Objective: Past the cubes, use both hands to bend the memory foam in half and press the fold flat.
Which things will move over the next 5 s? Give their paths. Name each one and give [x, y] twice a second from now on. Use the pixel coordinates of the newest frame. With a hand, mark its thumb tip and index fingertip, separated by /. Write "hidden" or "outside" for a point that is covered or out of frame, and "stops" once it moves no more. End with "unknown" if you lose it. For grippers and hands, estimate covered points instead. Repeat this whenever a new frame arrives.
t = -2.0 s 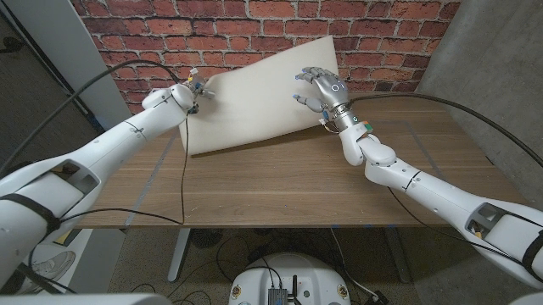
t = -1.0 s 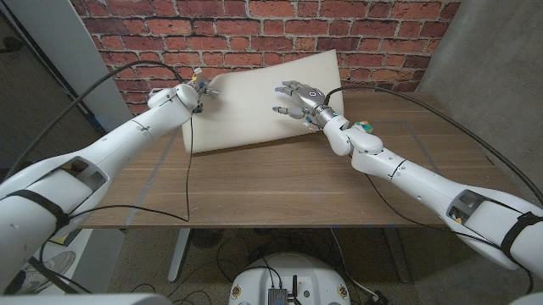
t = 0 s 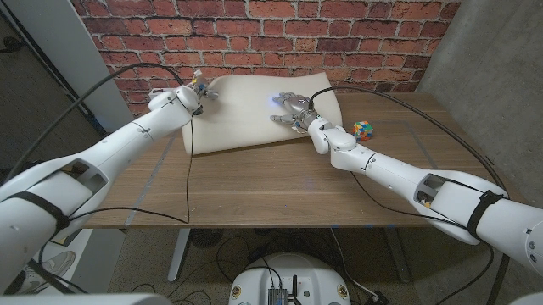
cream memory foam sheet: [261, 111] [260, 113] [259, 114] [260, 114] [260, 115] [260, 116] [261, 117] [263, 119] [265, 121] stops
left robot hand: [219, 95]/[210, 82] [220, 95]/[213, 82] [221, 91]/[216, 78] [223, 81]/[211, 63] [227, 75]/[217, 51] [230, 86]/[221, 65] [231, 94]/[225, 82] [232, 104]/[226, 94] [233, 114]/[228, 105] [234, 121]/[230, 114] [235, 126]/[231, 118]
right robot hand: [271, 117]/[272, 99] [271, 120]/[272, 103] [271, 125]/[275, 108] [273, 128]/[277, 113] stops

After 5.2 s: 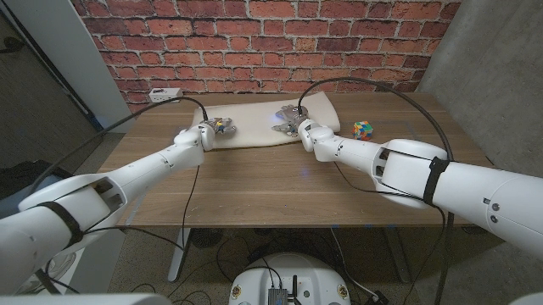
right robot hand: [272, 128]/[276, 114] [277, 125]/[282, 112] [283, 124]/[289, 110] [291, 119]/[300, 106] [300, 110]/[313, 100] [311, 101]/[327, 95] [323, 98]/[340, 101] [333, 102]/[350, 112] [336, 108]/[347, 124] [336, 113]/[338, 133] [338, 113]/[339, 134]

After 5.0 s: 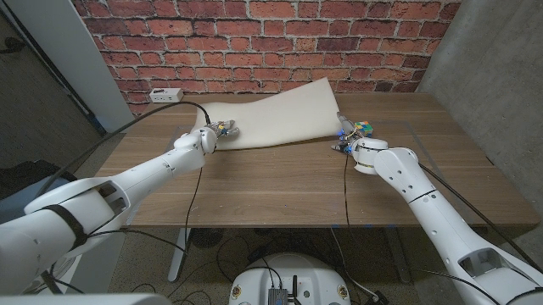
cream memory foam sheet: [270, 119] [271, 118] [271, 117] [271, 116] [270, 116] [270, 116] [269, 115] [266, 112] [264, 108] [258, 108] [252, 108]
right robot hand: [338, 113]/[339, 134] [344, 114]/[345, 138] [342, 115]/[336, 135] [332, 110]/[327, 132] [324, 111]/[321, 130] [316, 112]/[314, 128] [309, 109]/[311, 120] [303, 101]/[312, 104] [297, 93]/[312, 88] [283, 91]/[296, 83] [271, 89]/[283, 80]

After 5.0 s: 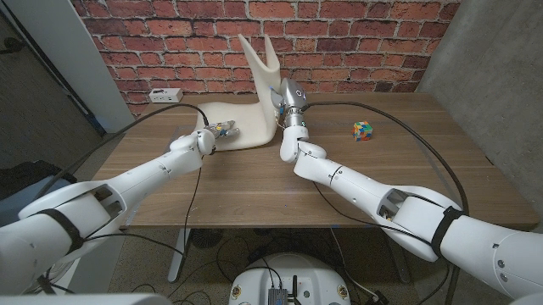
cream memory foam sheet: [252, 108] [248, 108] [244, 108] [239, 109] [236, 110] [232, 111] [229, 114] [227, 116] [224, 119] [223, 121] [222, 123]
left robot hand: [239, 130]/[234, 121] [239, 130]/[234, 121] [239, 130]/[234, 121] [239, 130]/[234, 121] [238, 131]/[233, 122] [237, 132]/[233, 123] [234, 132]/[229, 124] [230, 132]/[224, 125] [226, 132]/[219, 126] [218, 126]/[210, 120] [205, 117]/[198, 111]
right robot hand: [271, 89]/[283, 80] [261, 91]/[271, 80] [250, 94]/[259, 81] [241, 97]/[249, 82] [235, 102]/[243, 87] [230, 106]/[237, 92] [228, 111]/[235, 97] [230, 116]/[235, 101] [231, 121]/[234, 105] [233, 124]/[235, 108] [233, 126]/[235, 110]

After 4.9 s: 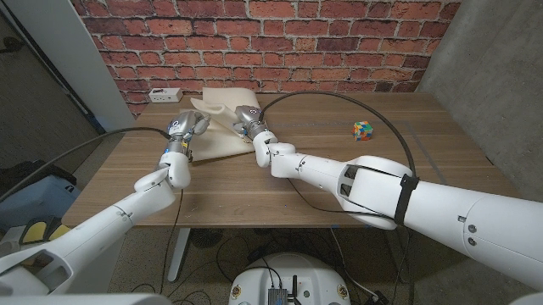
cream memory foam sheet: [222, 123] [220, 125] [218, 127] [216, 129] [211, 132] [210, 133] [210, 134] [211, 134] [212, 133] [214, 132] [218, 133]
left robot hand: [208, 119]/[200, 113] [193, 110]/[188, 103] [178, 101]/[176, 94] [169, 97]/[167, 91] [169, 101]/[163, 99] [179, 111]/[172, 108] [193, 121]/[186, 118] [198, 125]/[188, 119] [200, 126]/[191, 119] [202, 128]/[194, 120] [206, 130]/[198, 122]
right robot hand: [234, 125]/[236, 109] [230, 129]/[230, 113] [226, 133]/[225, 116] [221, 137]/[218, 121] [215, 143]/[211, 127] [212, 146]/[207, 129] [211, 146]/[207, 128] [211, 146]/[207, 128] [216, 149]/[215, 131] [221, 153]/[224, 134] [225, 140]/[229, 125]

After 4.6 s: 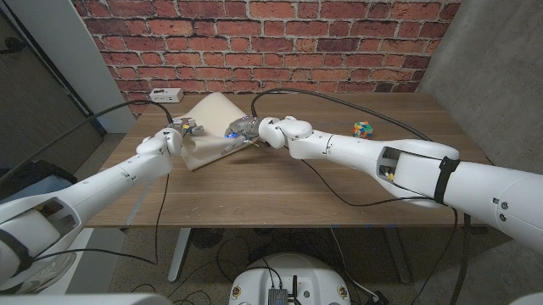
cream memory foam sheet: [214, 132] [219, 133] [223, 134] [227, 135] [228, 135] [228, 136] [230, 137] [234, 137] [237, 136] [236, 136] [231, 134]
left robot hand: [203, 128]/[194, 120] [207, 131]/[199, 123] [212, 134]/[204, 125] [216, 136]/[209, 127] [217, 136]/[211, 128] [217, 136]/[212, 129] [218, 136]/[213, 130] [220, 136]/[215, 130] [220, 128]/[218, 122] [213, 111]/[210, 101] [206, 105]/[202, 94]
right robot hand: [222, 153]/[226, 135] [226, 136]/[229, 123] [230, 119]/[233, 111] [229, 113]/[233, 106] [224, 116]/[231, 109] [223, 123]/[232, 116] [226, 128]/[236, 122] [233, 127]/[242, 122] [236, 127]/[245, 121] [236, 126]/[245, 120] [232, 121]/[240, 114]

